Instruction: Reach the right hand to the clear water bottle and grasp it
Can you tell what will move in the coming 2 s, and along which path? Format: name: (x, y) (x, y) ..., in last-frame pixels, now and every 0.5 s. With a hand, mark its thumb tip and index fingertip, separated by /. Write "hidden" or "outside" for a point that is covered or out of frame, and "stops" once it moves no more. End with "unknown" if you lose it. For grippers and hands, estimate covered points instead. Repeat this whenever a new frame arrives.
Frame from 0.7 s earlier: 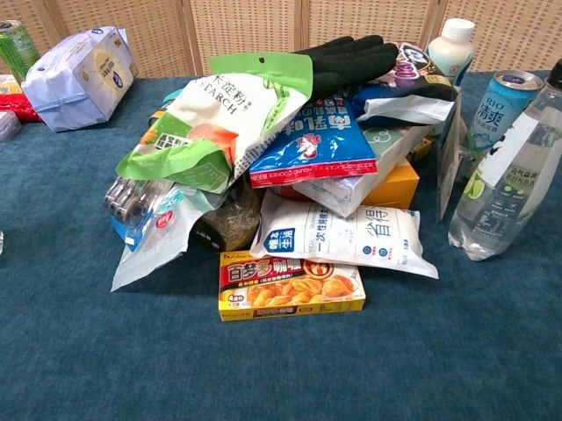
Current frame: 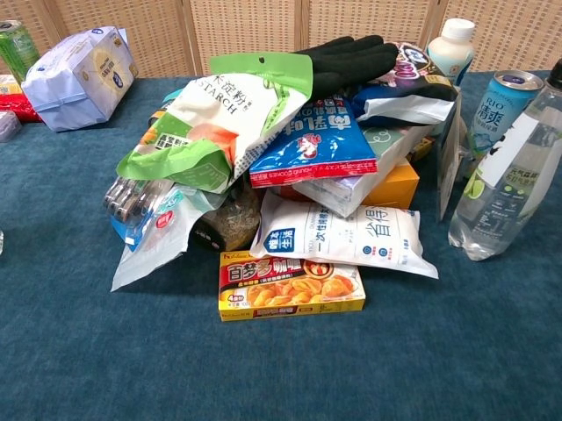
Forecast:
clear water bottle: (513, 171) (513, 171) (513, 171) (518, 177) (541, 114)
right robot hand: outside (544, 204)/(557, 121) (501, 211)/(514, 119) (487, 182)/(514, 146) (538, 70)/(551, 84)

